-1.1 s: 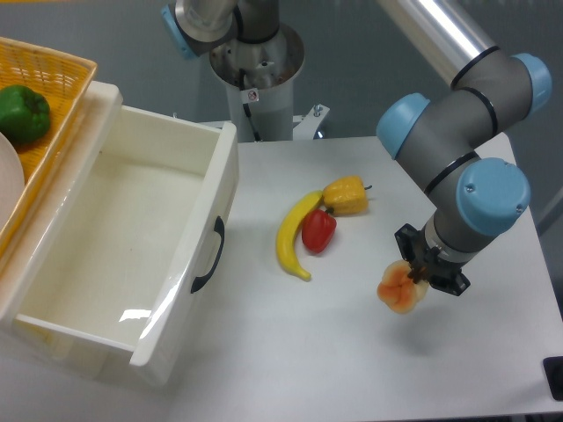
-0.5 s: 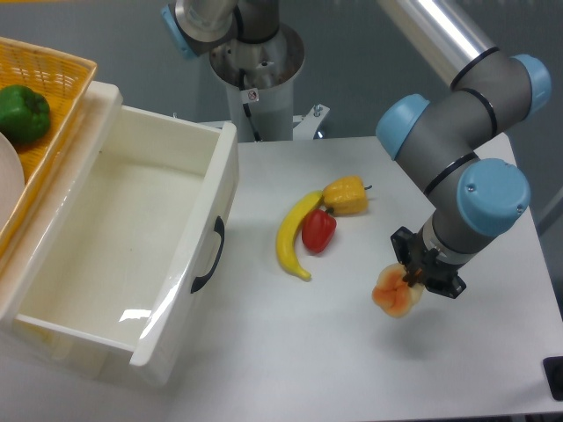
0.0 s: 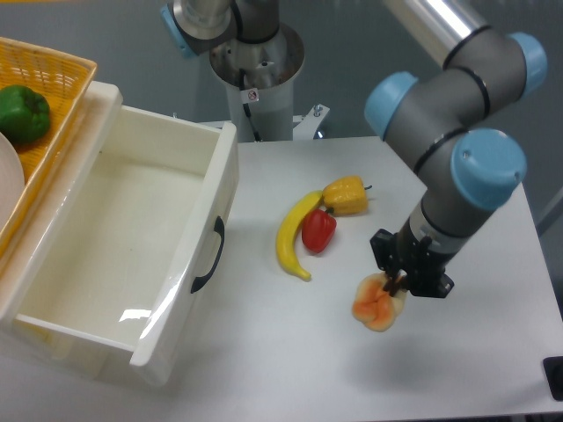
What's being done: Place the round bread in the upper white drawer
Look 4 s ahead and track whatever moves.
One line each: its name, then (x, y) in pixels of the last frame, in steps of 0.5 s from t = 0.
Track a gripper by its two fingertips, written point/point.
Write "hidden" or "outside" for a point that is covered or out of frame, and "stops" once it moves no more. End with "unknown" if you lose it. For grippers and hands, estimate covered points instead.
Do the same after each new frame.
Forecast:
round bread: (378, 302) (324, 299) (235, 259) (151, 228) (121, 223) (130, 234) (115, 196) (109, 182) (109, 178)
gripper: (389, 287)/(389, 287) (336, 281)/(336, 281) (249, 243)/(249, 243) (153, 200)/(153, 200) (134, 208)/(122, 198) (154, 220)/(108, 178) (154, 220)/(108, 177) (220, 218)/(171, 180) (318, 221)/(267, 194)

